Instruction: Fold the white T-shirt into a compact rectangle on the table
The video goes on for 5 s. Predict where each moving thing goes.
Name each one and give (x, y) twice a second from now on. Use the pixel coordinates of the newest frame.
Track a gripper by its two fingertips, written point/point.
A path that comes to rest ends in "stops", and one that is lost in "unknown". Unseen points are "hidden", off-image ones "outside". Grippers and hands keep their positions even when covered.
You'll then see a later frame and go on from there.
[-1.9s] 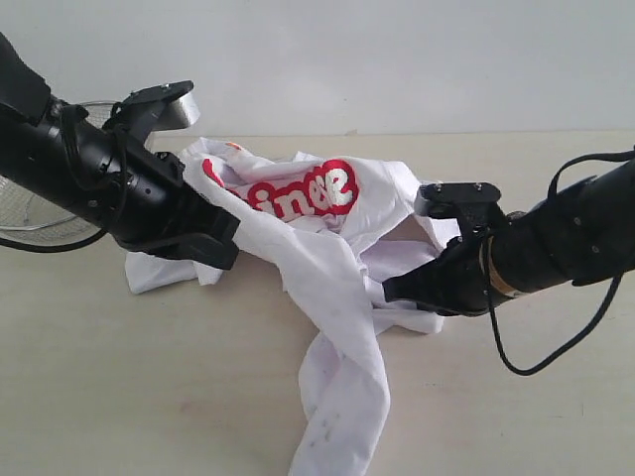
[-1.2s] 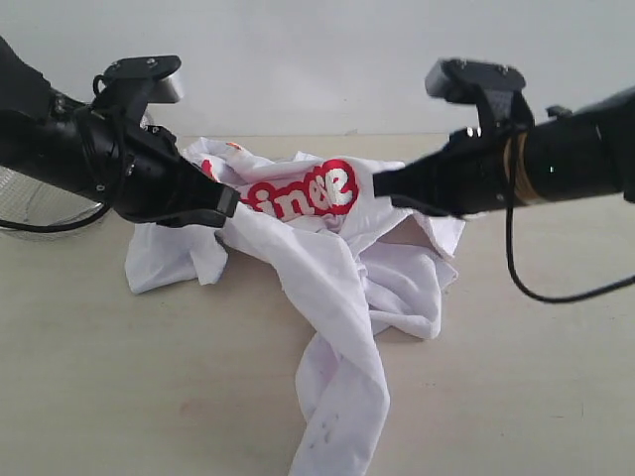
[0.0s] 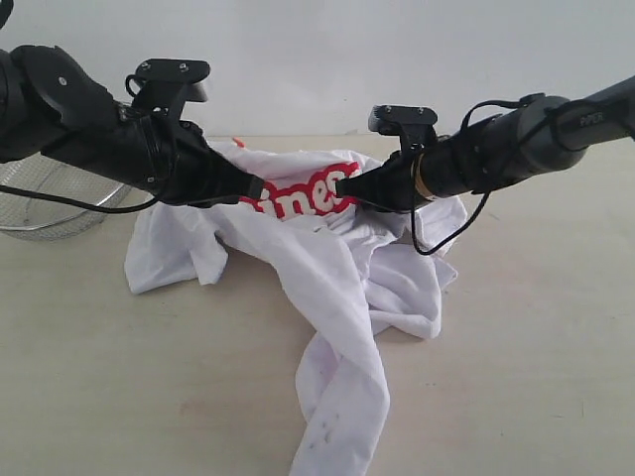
white T-shirt: (316, 269) (316, 263) (318, 262) (319, 260) (319, 260) (319, 260) (319, 260) (319, 260) (319, 260) (312, 256) (301, 289)
robot's left gripper: (235, 195)/(239, 196) (236, 199)/(239, 200) (238, 209)/(241, 209) (239, 195)/(242, 196) (238, 196)/(241, 197) (243, 202)/(247, 203) (244, 204)/(247, 205) (244, 206)/(247, 207) (244, 207)/(247, 208) (242, 207)/(246, 208) (229, 193)/(233, 194)
robot's right gripper: (364, 200)/(364, 200) (374, 183)/(374, 183) (368, 177)/(368, 177) (391, 180)/(391, 181) (402, 328)/(409, 328) (377, 350)/(419, 345) (386, 337)/(428, 329) (373, 356)/(414, 350) (339, 381)/(379, 371) (304, 367)/(304, 367) (184, 414)/(194, 409)

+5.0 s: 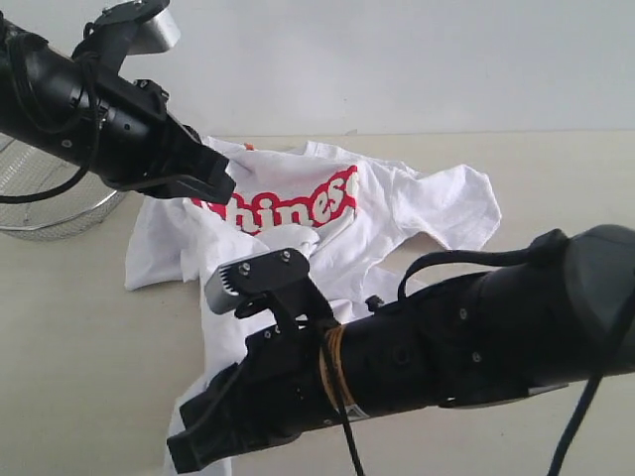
white T-shirt: (301, 289) (299, 292) (295, 296) (294, 298) (294, 298) (294, 299) (299, 303) (309, 312) (319, 320) stops
robot's left gripper: (229, 193)/(233, 194) (227, 198)/(230, 199) (227, 201)/(230, 202) (214, 218)/(218, 219) (190, 219)/(194, 221) (195, 231)/(198, 232) (195, 231)/(199, 232) (195, 231)/(199, 232) (193, 228)/(196, 230) (189, 201)/(193, 202) (192, 173)/(195, 173)
robot's right gripper: (184, 414)/(194, 409) (211, 363)/(231, 353) (122, 418)/(174, 396) (368, 251)/(368, 251) (397, 285)/(398, 285) (425, 325)/(426, 325) (454, 374)/(454, 373) (493, 429)/(494, 429) (503, 454)/(504, 454) (478, 324)/(479, 324) (404, 142)/(404, 142)

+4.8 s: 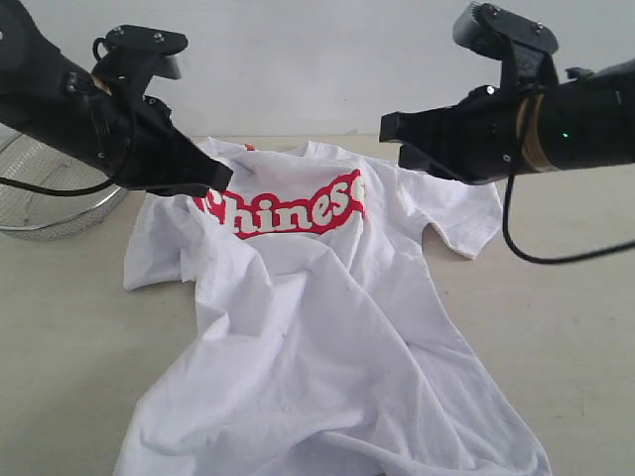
white T-shirt: (319, 320) (319, 320) (319, 320) (321, 319) (331, 314) (342, 309) stops
robot's left gripper: (202, 189)/(205, 190) (188, 163)/(191, 164) (191, 161)/(195, 162) (192, 162)/(195, 163) (192, 162)/(195, 163) (192, 166)/(195, 167) (194, 200)/(197, 201) (192, 236)/(195, 237) (167, 232)/(170, 233) (169, 201)/(172, 201) (165, 135)/(169, 135)
robot's right gripper: (404, 158)/(405, 158) (379, 148)/(379, 148) (399, 200)/(399, 200) (407, 199)/(407, 199) (460, 190)/(461, 190) (475, 167)/(475, 168) (425, 190)/(425, 190) (354, 212)/(355, 212) (354, 213)/(354, 213) (362, 232)/(362, 232) (403, 251)/(403, 251)

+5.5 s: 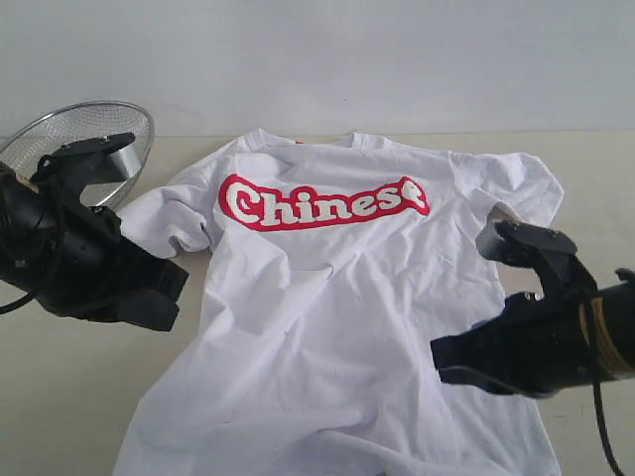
white T-shirt: (343, 307) (343, 307) (343, 307) (343, 307) (343, 307) (343, 307) (343, 307) (343, 307) (343, 307) (346, 308) (364, 312)
robot's left gripper: (171, 319)/(175, 320) (177, 280)/(181, 280) (178, 265)/(182, 265) (178, 263)/(182, 264) (178, 262)/(182, 263) (178, 262)/(182, 263) (178, 260)/(182, 260) (170, 186)/(175, 186) (173, 197)/(177, 197) (174, 239)/(178, 239) (155, 270)/(159, 271)
robot's right gripper: (439, 368)/(439, 368) (403, 162)/(404, 162) (412, 159)/(412, 159) (461, 172)/(461, 172) (479, 176)/(480, 175) (533, 345)/(533, 344) (512, 405)/(512, 405) (514, 439)/(515, 439) (512, 453)/(512, 453) (536, 450)/(536, 450) (602, 436)/(603, 436)

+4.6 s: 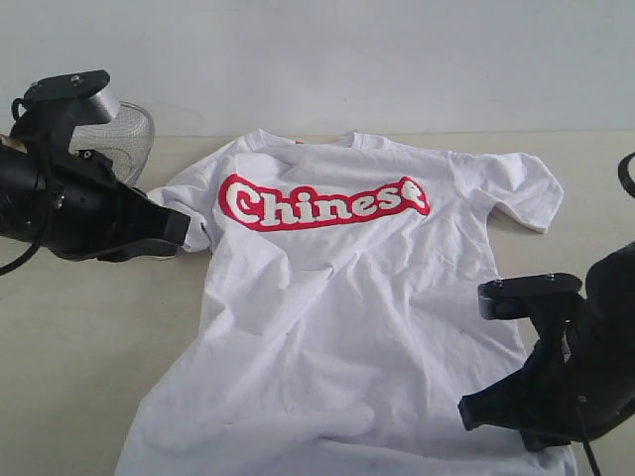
white T-shirt: (346, 308) (368, 312) (369, 312) (369, 312) (369, 312) (369, 312) (370, 312) (370, 312) (374, 313) (380, 313) (380, 313)
robot's left gripper: (173, 244)/(177, 245) (147, 267)/(151, 268) (137, 268)/(141, 269) (134, 277)/(138, 278) (130, 292)/(134, 293) stops
robot's right gripper: (541, 448)/(541, 448) (615, 440)/(616, 440) (560, 382)/(561, 382) (383, 470)/(384, 470) outside outside (476, 395)/(477, 394) (528, 410)/(529, 409) (555, 412)/(556, 412) (544, 374)/(544, 374) (473, 158)/(474, 158)

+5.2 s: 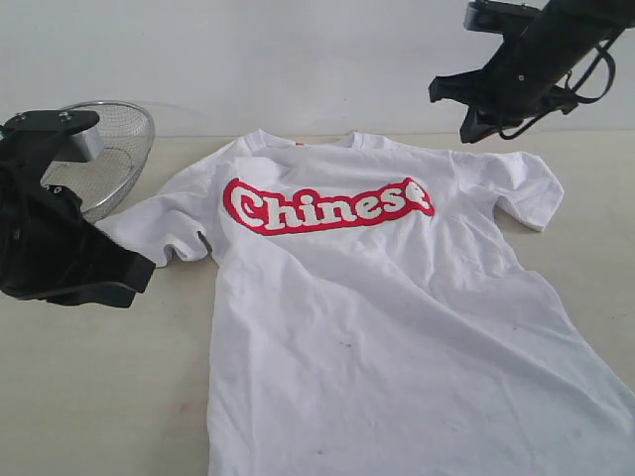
robot's right gripper: (461, 137)/(462, 137) (449, 175)/(449, 175) (450, 209)/(450, 209) (441, 190)/(442, 190) (456, 144)/(456, 144) (459, 189)/(460, 189) (464, 195)/(465, 195) (499, 166)/(500, 166) (495, 190)/(495, 190) (500, 179)/(501, 179) (550, 177)/(550, 177)

